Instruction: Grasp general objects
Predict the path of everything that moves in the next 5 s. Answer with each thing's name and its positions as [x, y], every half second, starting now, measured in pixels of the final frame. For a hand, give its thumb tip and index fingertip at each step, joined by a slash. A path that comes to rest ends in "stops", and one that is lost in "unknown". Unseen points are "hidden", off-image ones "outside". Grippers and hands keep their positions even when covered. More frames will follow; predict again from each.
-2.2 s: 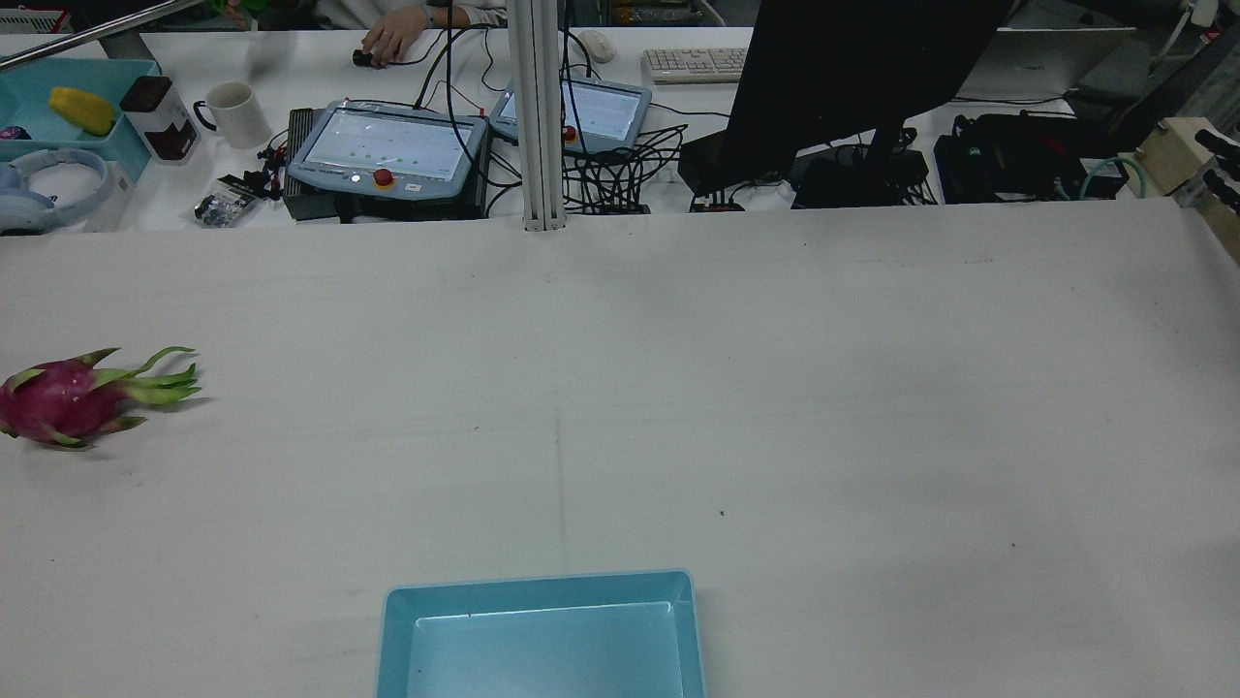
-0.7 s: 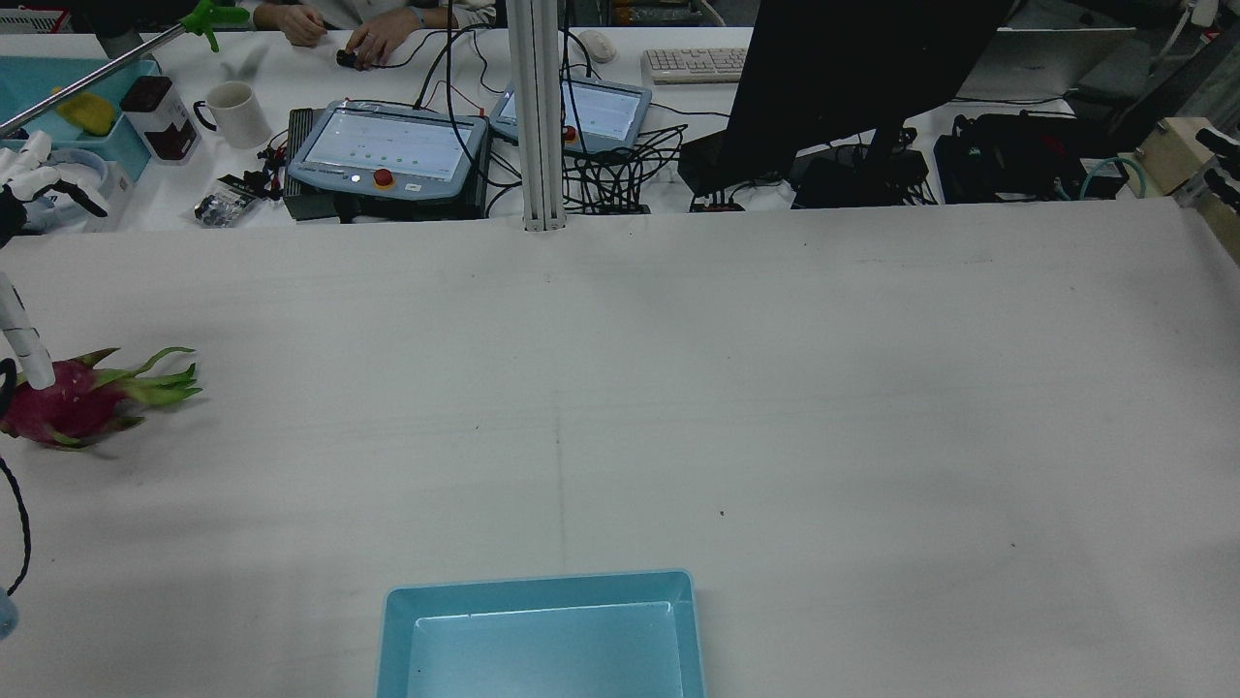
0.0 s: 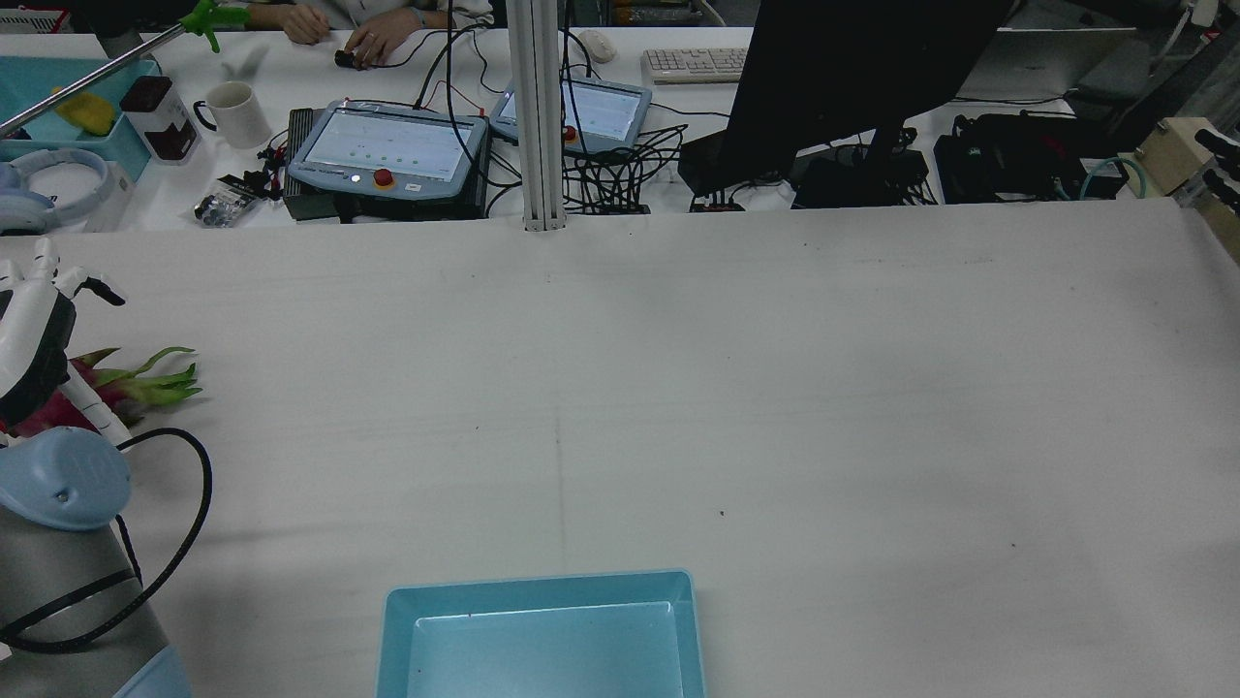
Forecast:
five-fingered robot hand: [128, 444]/[122, 302] [114, 424]/[120, 304] [108, 403]/[107, 295] [98, 406]/[94, 300] [94, 426]/[88, 316] [89, 447]/[83, 331] [91, 465]/[81, 342] [98, 478]/[85, 346] [89, 451]/[71, 318] [81, 449]/[66, 316] [78, 459]/[63, 328]

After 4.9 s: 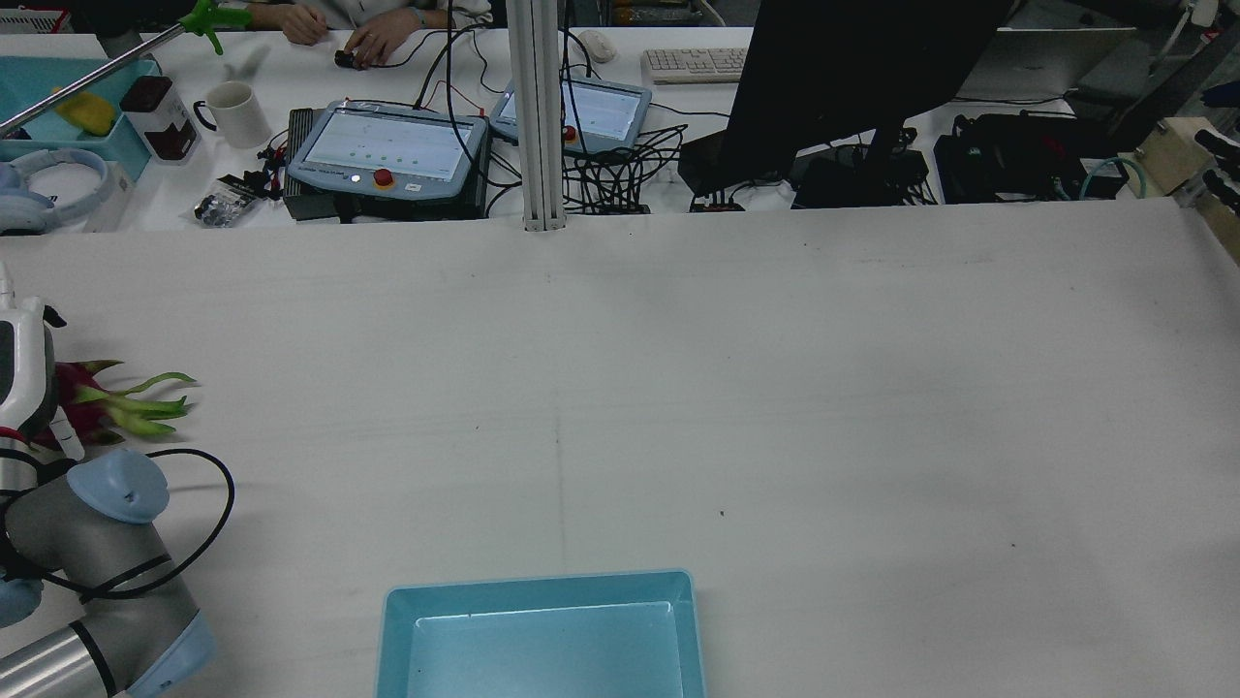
pink dragon fruit: [76, 401] [69, 401] [63, 401] [57, 401] [51, 390] [46, 373] [31, 353] [54, 304] [143, 250] [164, 219] [226, 318]
five-fingered robot hand: [79, 458]/[64, 326] [72, 468]/[59, 341] [65, 478]/[55, 355] [56, 488]/[49, 369] [60, 475]/[36, 359] [75, 451]/[18, 342] [64, 430]/[0, 322] [42, 388]/[39, 268] [109, 338]/[172, 213] [114, 315]/[219, 186] [157, 420]/[297, 289]

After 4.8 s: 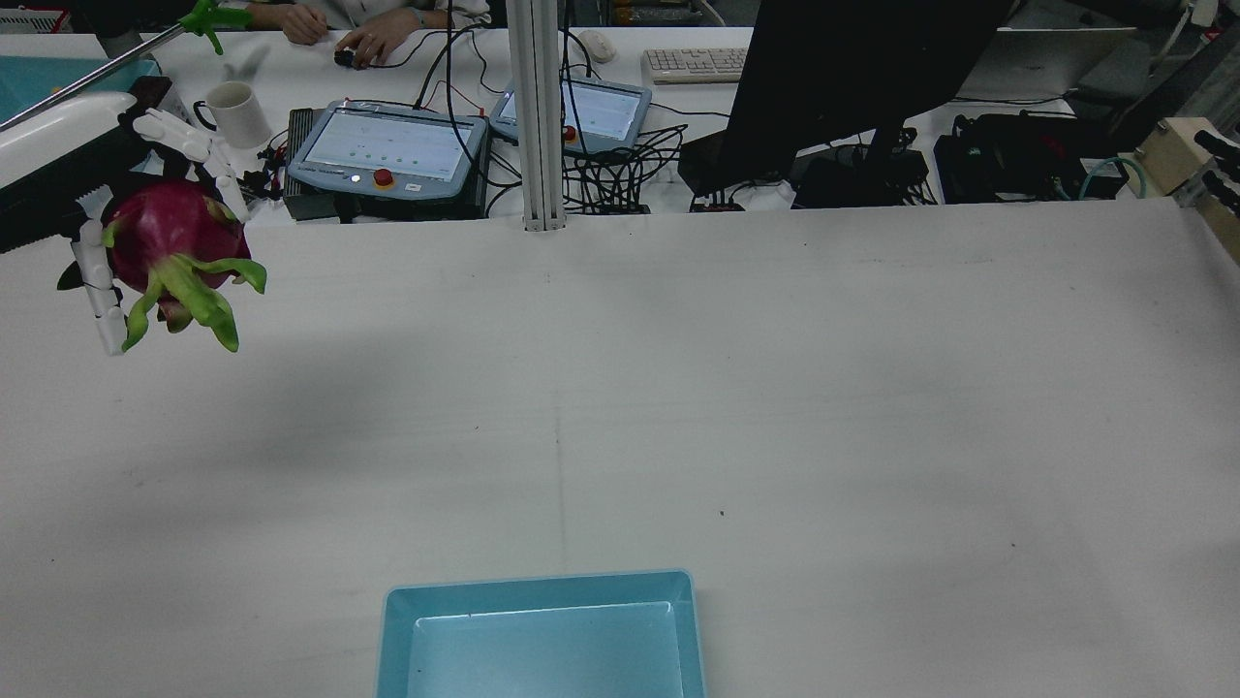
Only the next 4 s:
pink dragon fruit: [176, 250] [296, 415] [337, 477] [436, 568] [546, 647] [595, 686] [620, 688] [609, 692] [525, 693]
five-fingered robot hand: [116, 353]/[244, 219] [214, 516]/[372, 388] [238, 581]/[419, 448] [322, 674]/[526, 531] [426, 695]/[649, 616] [473, 696]/[699, 662] [492, 696]/[740, 641] [514, 696]/[798, 586] [503, 696]/[774, 493]

